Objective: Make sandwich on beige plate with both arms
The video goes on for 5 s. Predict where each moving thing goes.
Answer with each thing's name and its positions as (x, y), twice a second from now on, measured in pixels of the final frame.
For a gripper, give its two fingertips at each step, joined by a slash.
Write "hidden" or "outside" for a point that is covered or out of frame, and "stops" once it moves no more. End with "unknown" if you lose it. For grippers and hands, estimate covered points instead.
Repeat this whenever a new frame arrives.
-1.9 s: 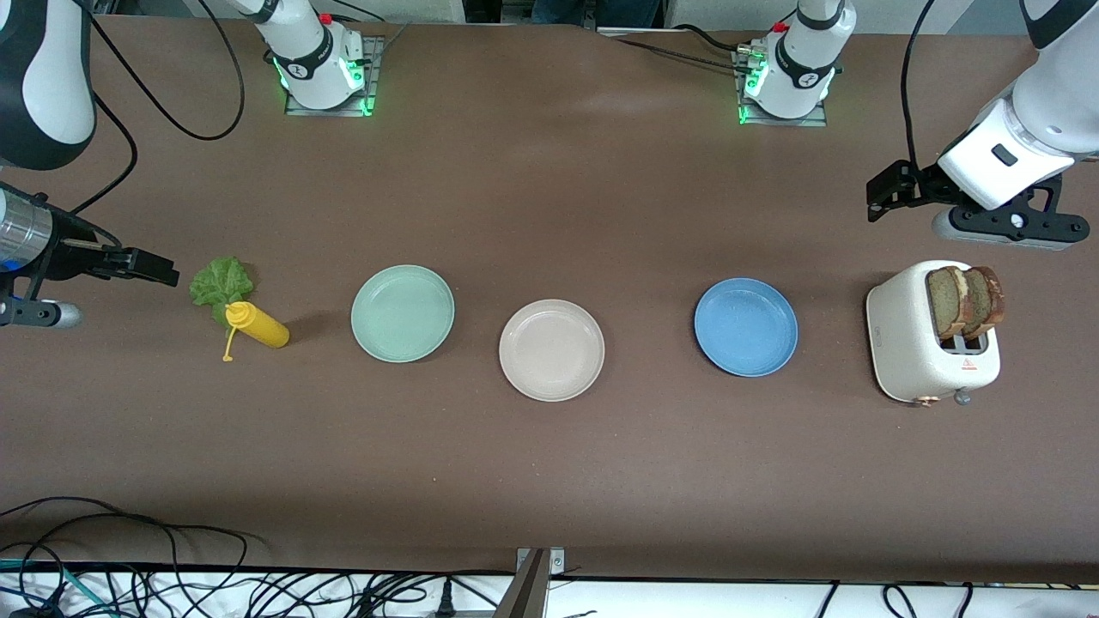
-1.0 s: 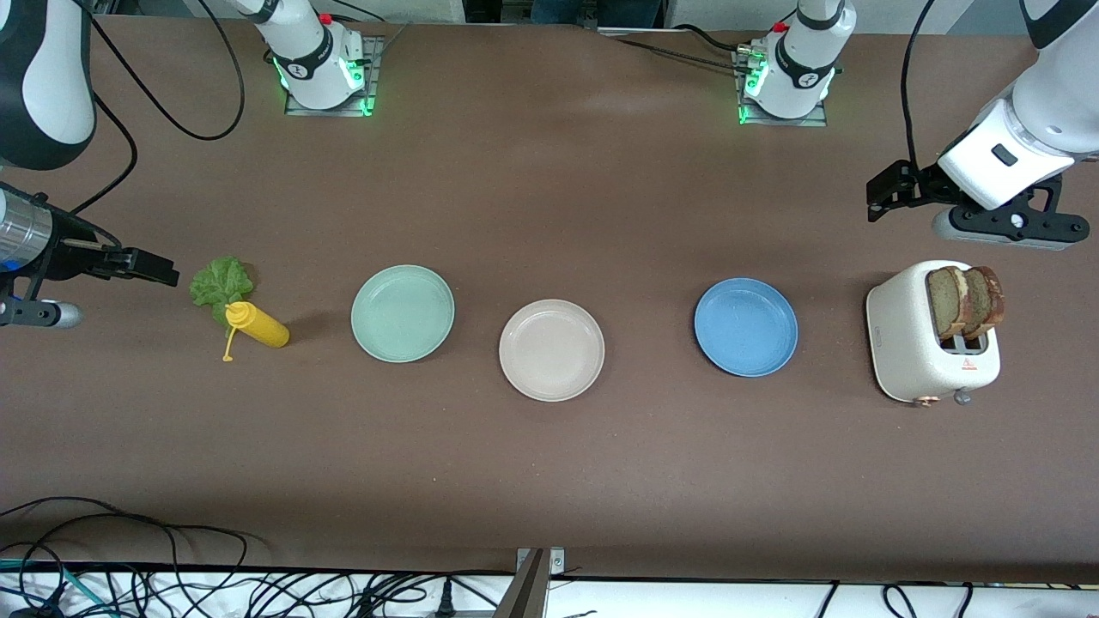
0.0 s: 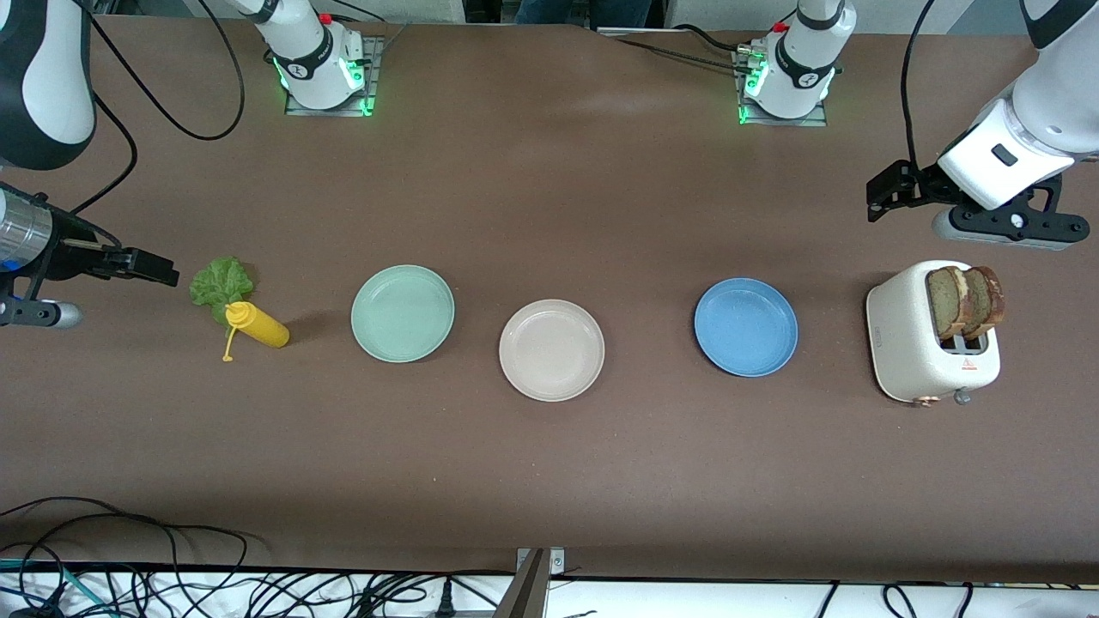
brown bread slice: (948, 302) (948, 302) (948, 302) (948, 302) (948, 302) (945, 301) (928, 295) (911, 289) (805, 284) (666, 296) (567, 327)
robot's left gripper: (873, 215)/(942, 223) (873, 215)/(943, 223) (937, 255)/(1004, 261) (946, 312)/(1008, 318) (921, 304)/(977, 310) (933, 296)/(963, 298) (954, 283)/(962, 283) (960, 269)/(966, 270) (825, 269)/(830, 270) (684, 287)/(688, 289) (573, 326)/(576, 327)
robot's right gripper: (111, 273)/(172, 279) (110, 273)/(171, 279) (110, 273)/(170, 279) (109, 273)/(170, 279) (109, 273)/(170, 279) (109, 273)/(170, 279) (109, 273)/(170, 279) (97, 272)/(158, 279) (85, 277)/(143, 287) (118, 287)/(173, 294) (142, 283)/(192, 286)

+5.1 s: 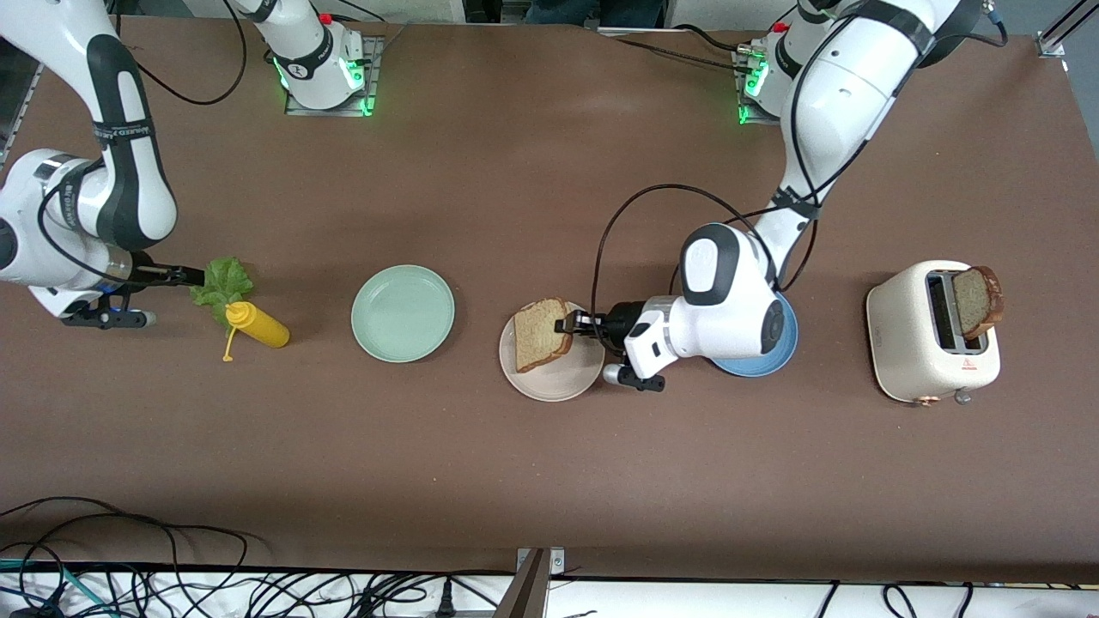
green lettuce leaf: (222, 287) (222, 287) (222, 287) (218, 292) (214, 292) (178, 287) (131, 281) (154, 291) (329, 315) (473, 349) (539, 341)
robot's left gripper: (559, 326)/(562, 327) (561, 332)/(564, 333) (556, 333)/(577, 341) (574, 338)/(607, 354) (628, 329)/(663, 351) (676, 312)/(722, 337) (771, 301)/(828, 324) (839, 254)/(903, 274) (850, 236)/(917, 256) (854, 232)/(922, 251) (869, 225)/(939, 233)
robot's right gripper: (150, 279)/(198, 281) (169, 272)/(215, 273) (189, 279)/(233, 278) (202, 284)/(230, 283) (216, 284)/(217, 284) (197, 288)/(199, 288) (129, 260)/(130, 260) (152, 266)/(154, 266) (341, 292)/(342, 292) (484, 338)/(485, 339) (553, 325)/(554, 326)

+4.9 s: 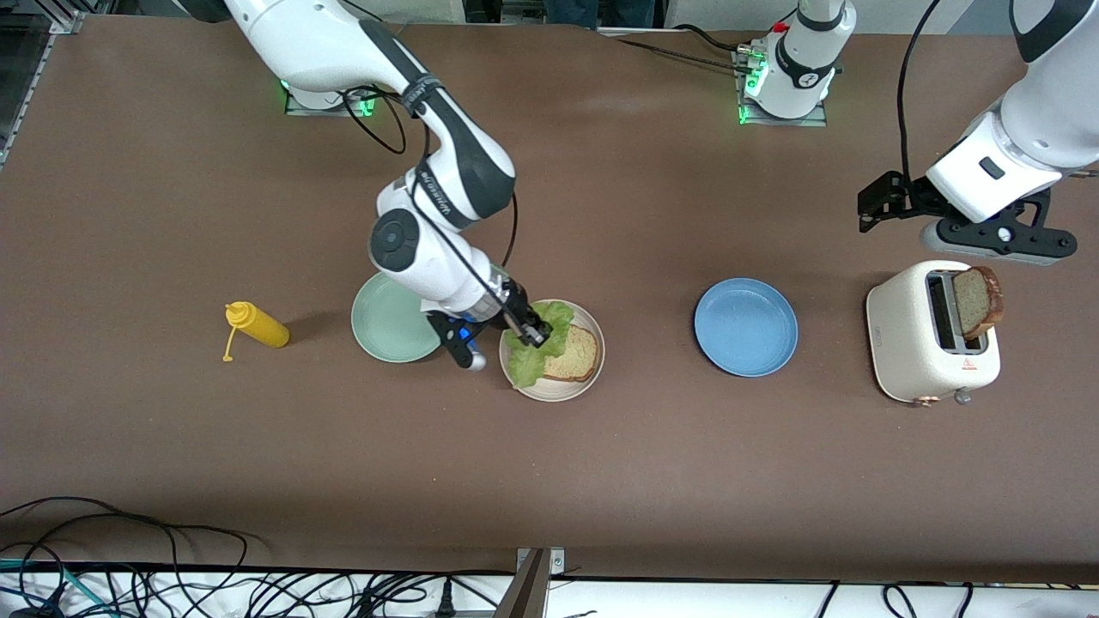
green lettuce leaf: (538, 342) (548, 335) (542, 342) (549, 356) stops
robot's left gripper: (865, 225)/(935, 235) (888, 209)/(958, 218) (882, 205)/(951, 216) (879, 204)/(947, 216) (884, 206)/(953, 216) stops
robot's right gripper: (547, 329)/(548, 330) (557, 321)/(557, 321) (551, 328)/(552, 329) (560, 340)/(561, 341) (565, 345)/(566, 346) (556, 338)/(574, 352) (467, 309)/(503, 339) (277, 280)/(326, 299) (161, 281)/(212, 280) (133, 296)/(168, 275) (168, 320)/(188, 281)

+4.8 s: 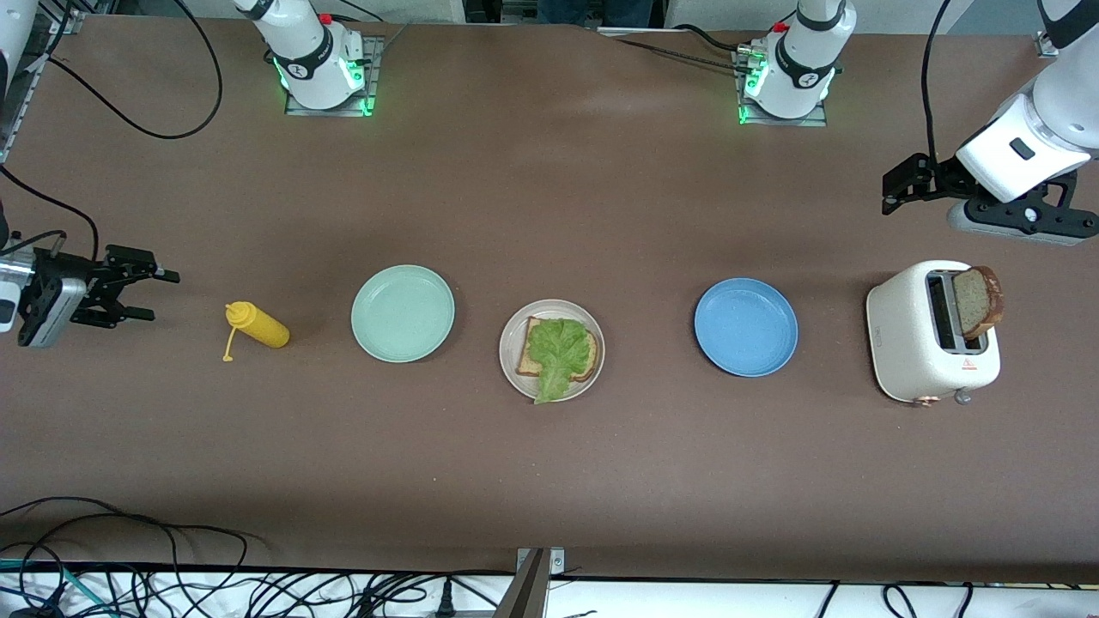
yellow mustard bottle: (258, 324) (258, 324) (258, 324) (261, 329) (273, 345) (285, 361) (323, 369) (378, 373) (434, 376) (466, 371) (473, 359)
robot's left gripper: (887, 208)/(955, 219) (887, 208)/(955, 219) (887, 208)/(955, 219) (887, 208)/(955, 219) (887, 208)/(955, 219) (887, 208)/(955, 219) (887, 208)/(955, 219) (887, 208)/(955, 219) (887, 208)/(955, 219) (887, 208)/(955, 219) (914, 217)/(982, 224)
robot's right gripper: (154, 313)/(177, 279) (191, 333)/(208, 289) (213, 342)/(229, 297) (242, 352)/(258, 308) (265, 358)/(280, 318) (294, 363)/(299, 347) (351, 400)/(356, 389) (438, 400)/(445, 390) (454, 392)/(458, 383) (455, 389)/(456, 380) (446, 375)/(445, 368)

